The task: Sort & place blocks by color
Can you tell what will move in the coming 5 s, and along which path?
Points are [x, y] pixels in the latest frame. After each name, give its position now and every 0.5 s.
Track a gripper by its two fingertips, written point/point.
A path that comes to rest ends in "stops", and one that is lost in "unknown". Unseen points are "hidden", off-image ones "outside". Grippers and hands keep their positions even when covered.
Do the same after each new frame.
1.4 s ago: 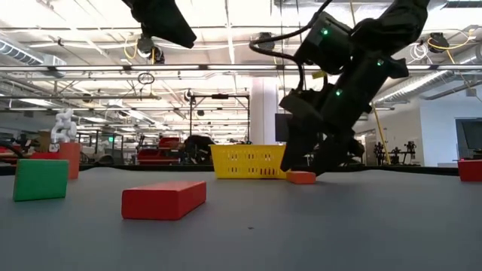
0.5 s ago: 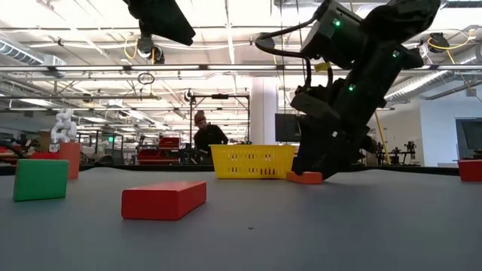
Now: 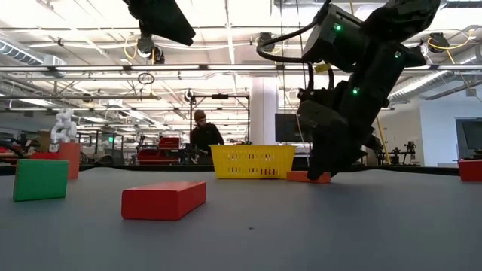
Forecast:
orange rectangular block: [308, 177] hidden hidden hidden hidden hidden hidden [275, 1] [271, 2] hidden hidden
robot's left gripper: [194, 43]/[196, 36] [204, 13]/[203, 3] outside outside outside outside outside outside outside outside outside
robot's right gripper: [328, 190]/[338, 191] [331, 144]/[330, 148] outside outside outside outside outside outside outside [284, 12]/[280, 23] [293, 21]/[289, 31]

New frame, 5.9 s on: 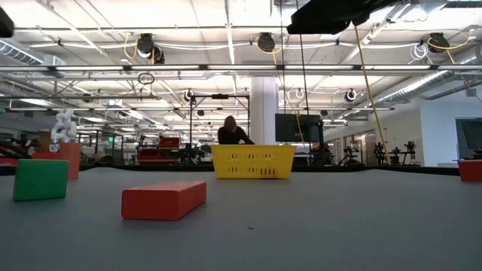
orange cylinder block: [69, 161] [69, 161] [69, 161] [69, 161] [69, 161] [69, 161] [70, 161] [71, 159] [72, 156] [80, 92] hidden
robot's left gripper: outside [68, 78]/[78, 79] [60, 111]/[73, 119] [54, 144]/[71, 152] [68, 149]/[82, 154] [67, 150]/[78, 154] [65, 161]/[76, 165] [66, 161]/[77, 166] [68, 162]/[74, 164] [105, 118]/[110, 114] outside

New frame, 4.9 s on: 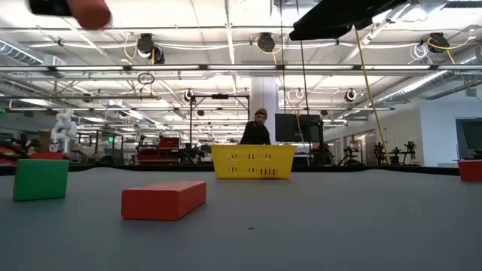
robot's left gripper: [89, 14]/outside outside outside outside [12, 41]/outside outside outside outside [64, 81]/[51, 74] [247, 62]/[250, 58] [284, 45]/[285, 35]
robot's right gripper: [296, 27]/[292, 37] [295, 26]/[291, 36] [296, 27]/[291, 36] [296, 27]/[291, 36] [296, 27]/[291, 36] [296, 27]/[291, 36] [296, 27]/[291, 36] [296, 27]/[291, 36] [296, 27]/[292, 37] [359, 97]/[358, 100] [386, 126]/[393, 123]

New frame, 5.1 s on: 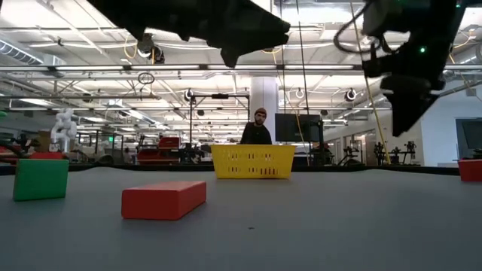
red block: [471, 170] [471, 170] [471, 170] [462, 171] [448, 172] [447, 172] [447, 172] [369, 132] [302, 97] [277, 103] [250, 150]
robot's left gripper: [287, 39]/[288, 29] [287, 41]/[286, 32] [287, 36]/[286, 26] [287, 36]/[286, 26] [287, 37]/[285, 27] [286, 39]/[285, 29] [286, 39]/[285, 29] [285, 43]/[284, 33] [275, 22]/[273, 12] [270, 36]/[270, 26] [262, 58]/[262, 51]
robot's right gripper: [396, 133]/[404, 128] [449, 153]/[453, 140] [480, 167]/outside [466, 174]/[473, 161] [436, 158]/[443, 150] [453, 174]/[458, 163] [452, 178]/[453, 171] [375, 148]/[377, 150] [296, 101]/[298, 105] [269, 103]/[272, 107] [253, 127]/[259, 129]

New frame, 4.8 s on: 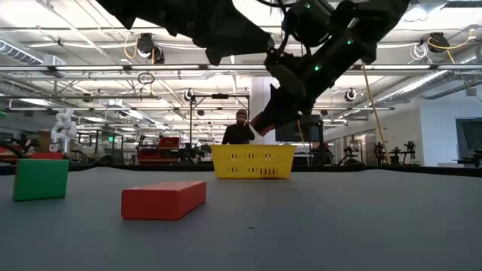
red block: [263, 123] [241, 166] [236, 169] stops
red rectangular block: hidden hidden hidden hidden hidden hidden hidden [15, 158] [149, 115] [230, 105] [250, 128]
robot's left gripper: [268, 47]/[268, 39] [220, 79]/[222, 72] [108, 92]/[108, 87] [10, 107]/outside [3, 133]/outside outside outside [6, 160]/outside [173, 107]/[172, 108] [221, 118]/[225, 118] [247, 127]/[251, 129]
robot's right gripper: [258, 128]/[261, 130] [252, 127]/[260, 130] [253, 109]/[260, 113] [263, 64]/[268, 75] [266, 67]/[271, 77] [266, 67]/[271, 77] [266, 67]/[271, 77] [266, 67]/[271, 76] [273, 41]/[277, 54] [277, 36]/[280, 49] [280, 42]/[282, 54]

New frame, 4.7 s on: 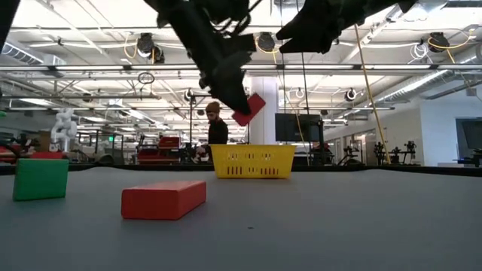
red rectangular block: [249, 110] [251, 140] [254, 163] stops
robot's left gripper: [242, 113]/[247, 114] [247, 123]/[254, 125] [219, 108]/[224, 108] [245, 61]/[252, 46] [242, 37]/[250, 14] [214, 63]/[219, 43] [207, 63]/[210, 40] [205, 60]/[206, 35] stops
robot's right gripper: [277, 36]/[280, 49] [283, 46]/[285, 57] [289, 50]/[290, 60] [307, 50]/[307, 63] [326, 76]/[320, 93] [381, 108]/[366, 117] outside outside outside outside outside

